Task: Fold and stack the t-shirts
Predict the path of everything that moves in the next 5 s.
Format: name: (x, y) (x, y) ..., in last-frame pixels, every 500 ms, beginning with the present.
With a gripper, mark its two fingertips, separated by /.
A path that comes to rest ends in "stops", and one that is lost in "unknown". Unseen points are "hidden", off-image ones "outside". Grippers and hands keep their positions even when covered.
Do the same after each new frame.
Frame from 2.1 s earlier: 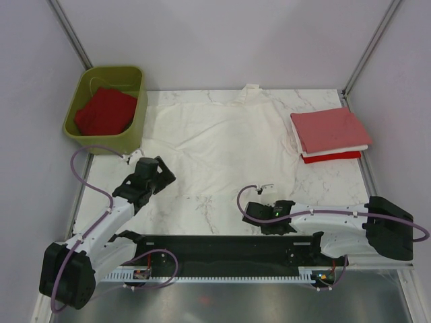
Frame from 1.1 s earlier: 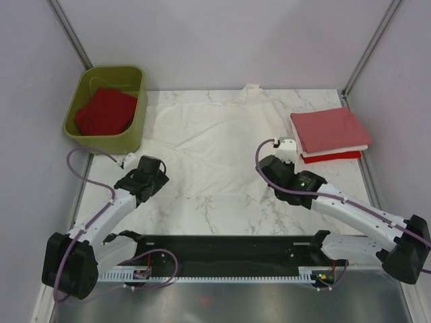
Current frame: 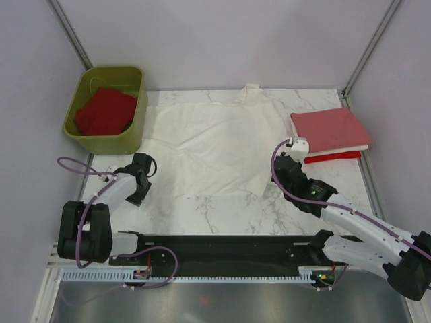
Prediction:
white t-shirt: (219, 147) (218, 147) (218, 143) (220, 139) (220, 138) (220, 137) stops
robot's left gripper: (137, 202)/(142, 192) (140, 194)/(140, 194) (143, 183)/(143, 183) (145, 161)/(145, 161) (145, 160)/(145, 160) (144, 156)/(144, 156) (144, 152)/(144, 152) (146, 149)/(146, 149) (145, 154)/(146, 143) (145, 161)/(146, 147) (148, 172)/(150, 153)
robot's right gripper: (277, 166)/(277, 166) (280, 164)/(280, 164) (286, 154)/(286, 154) (287, 148)/(287, 148) (284, 137)/(284, 137) (285, 131)/(285, 131) (282, 126)/(282, 126) (285, 124)/(285, 124) (277, 123)/(287, 128) (277, 137)/(287, 142) (276, 147)/(286, 152)

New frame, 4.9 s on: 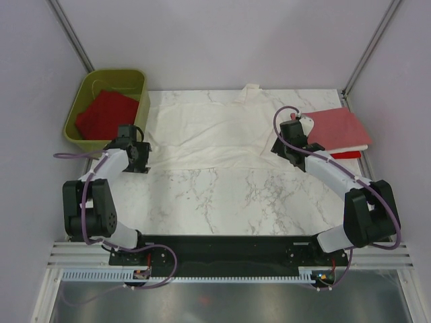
white t-shirt: (220, 135) (220, 135) (220, 135) (220, 135) (220, 135) (221, 136) (222, 137) (222, 147) (224, 161) (224, 165) (224, 165)
robot's left gripper: (149, 167)/(150, 152) (144, 180)/(148, 159) (151, 190)/(155, 174) (151, 186)/(155, 170) (149, 183)/(152, 172) (149, 176)/(151, 165) (152, 164)/(152, 164) (147, 181)/(147, 181) (146, 198)/(146, 198) (141, 186)/(150, 167) (188, 161)/(205, 152)
robot's right gripper: (276, 148)/(287, 152) (275, 146)/(285, 150) (290, 163)/(299, 170) (288, 163)/(293, 169) (300, 165)/(300, 165) (300, 168)/(300, 168) (301, 169)/(301, 169) (306, 173)/(306, 173) (310, 190)/(310, 190) (312, 168)/(321, 177) (287, 159)/(296, 165)

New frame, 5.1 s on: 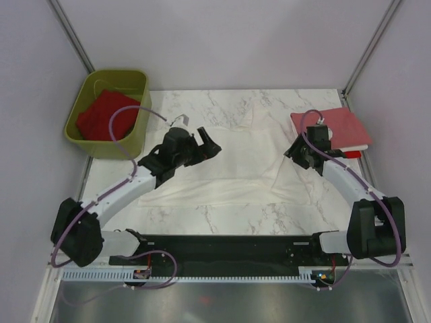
robot's left gripper: (201, 155)/(219, 148) (243, 147)/(259, 152) (258, 160)/(270, 166) (269, 167)/(278, 172) (265, 177)/(274, 184) (267, 178)/(274, 184) (268, 179)/(268, 179) (260, 169)/(260, 169) (254, 153)/(254, 153) (246, 154)/(253, 157) (246, 151)/(251, 152)
robot's right gripper: (285, 154)/(294, 160) (281, 146)/(289, 153) (280, 151)/(283, 153) (281, 151)/(282, 152) (280, 151)/(281, 152) (280, 151)/(281, 152) (281, 151)/(281, 152) (282, 151)/(282, 151) (283, 151)/(283, 151) (285, 148)/(285, 148) (281, 138)/(281, 138)

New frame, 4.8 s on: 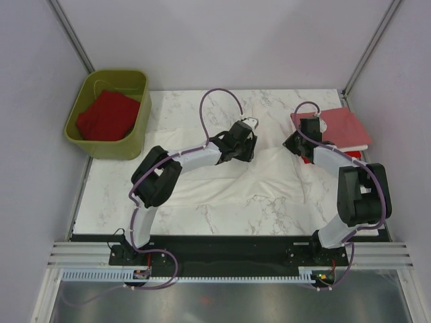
robot's left gripper: (246, 154)/(253, 157) (245, 149)/(249, 150) (241, 149)/(246, 150) (225, 149)/(230, 149) (219, 146)/(224, 147) (204, 143)/(222, 143) (173, 135)/(191, 128) (173, 131)/(190, 124) (169, 123)/(184, 114) (164, 128)/(176, 121) (158, 134)/(169, 128)
robot's right gripper: (285, 144)/(285, 144) (276, 135)/(287, 144) (290, 154)/(297, 159) (297, 187)/(302, 192) (314, 193)/(314, 193) (302, 162)/(311, 169) (274, 120)/(284, 126) (257, 102)/(267, 108) (259, 106)/(261, 107) stops

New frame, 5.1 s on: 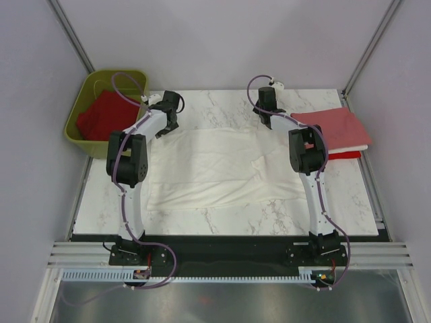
white t-shirt: (228, 166) (228, 166) (228, 166) (229, 165) (229, 163) (229, 165) (229, 171) (229, 174) stops
robot's left gripper: (158, 136)/(168, 130) (160, 138)/(164, 136) (162, 136)/(162, 136) (161, 135)/(161, 135) (165, 129)/(165, 129) (159, 136)/(159, 136) (158, 141)/(158, 141) (161, 149)/(161, 149) (160, 155)/(160, 155) (159, 159)/(159, 159) (158, 162)/(158, 162)
robot's right gripper: (260, 107)/(260, 107) (260, 108)/(260, 108) (266, 110)/(266, 110) (275, 107)/(275, 107) (283, 102)/(283, 102) (289, 113)/(289, 113) (289, 129)/(289, 129) (292, 141)/(292, 141) (296, 146)/(296, 146) (297, 154)/(297, 154) (296, 159)/(296, 159)

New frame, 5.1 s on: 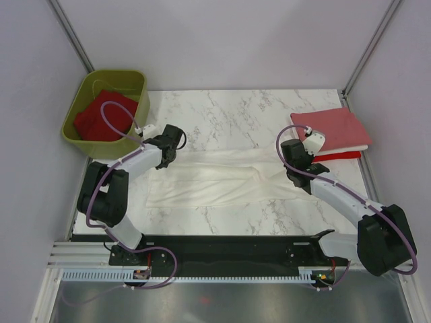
robot's left gripper: (158, 162)/(158, 162) (156, 166)/(156, 166) (158, 170)/(159, 169) (152, 172)/(160, 166) (150, 173)/(157, 167) (152, 176)/(152, 176) (148, 178)/(148, 178) (156, 176)/(172, 166) (232, 164)/(253, 171) (266, 175)/(278, 188) (270, 173)/(280, 185)
robot's right gripper: (296, 161)/(296, 161) (297, 167)/(297, 167) (296, 168)/(300, 171) (289, 167)/(299, 172) (275, 173)/(285, 177) (276, 173)/(286, 177) (278, 173)/(288, 177) (284, 167)/(294, 172) (300, 176)/(301, 177) stops

